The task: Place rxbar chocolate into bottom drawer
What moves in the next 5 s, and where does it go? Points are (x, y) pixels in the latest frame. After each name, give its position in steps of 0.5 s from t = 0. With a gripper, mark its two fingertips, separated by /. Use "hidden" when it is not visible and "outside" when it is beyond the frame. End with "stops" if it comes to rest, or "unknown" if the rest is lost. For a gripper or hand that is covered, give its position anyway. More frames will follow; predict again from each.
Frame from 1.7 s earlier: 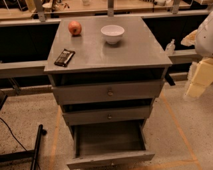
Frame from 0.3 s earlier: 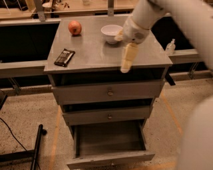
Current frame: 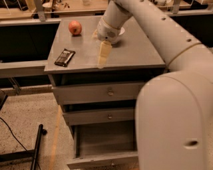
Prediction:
robot gripper with yellow fingers: (101, 67)/(93, 37) (88, 62)/(81, 34) (81, 59)/(76, 33) (70, 62)/(72, 36) (66, 63)/(70, 37) (64, 62)/(69, 38) (57, 60)/(66, 39) (54, 60)/(65, 41) (55, 63)/(66, 46) (56, 64)/(65, 51) (58, 65)/(63, 57)

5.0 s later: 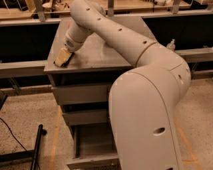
black rxbar chocolate bar: (64, 58) (64, 56) (68, 54) (74, 51) (73, 51) (80, 59) (93, 75) (104, 89) (112, 95) (124, 103) (133, 111)
robot gripper with yellow fingers: (58, 65)/(63, 57) (59, 63)/(62, 57) (64, 61)/(67, 55) (71, 60)/(74, 53) (70, 61)/(73, 53) (77, 68)/(80, 61) (90, 85)/(93, 78) (100, 99)/(103, 91) (108, 103)/(111, 96) (119, 111)/(122, 104) (129, 119)/(131, 112)

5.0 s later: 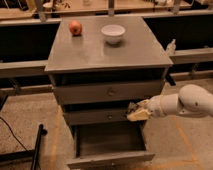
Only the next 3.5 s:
black rxbar chocolate bar: (133, 111) (128, 118) (123, 125) (119, 132) (117, 137) (116, 139) (114, 144) (112, 148)
robot gripper with yellow fingers: (129, 119)/(131, 112) (125, 123)/(126, 117) (120, 128)/(122, 123) (117, 133)/(119, 129) (116, 139)/(118, 135) (115, 141)/(117, 137) (113, 141)/(118, 136) (112, 141)/(118, 134)

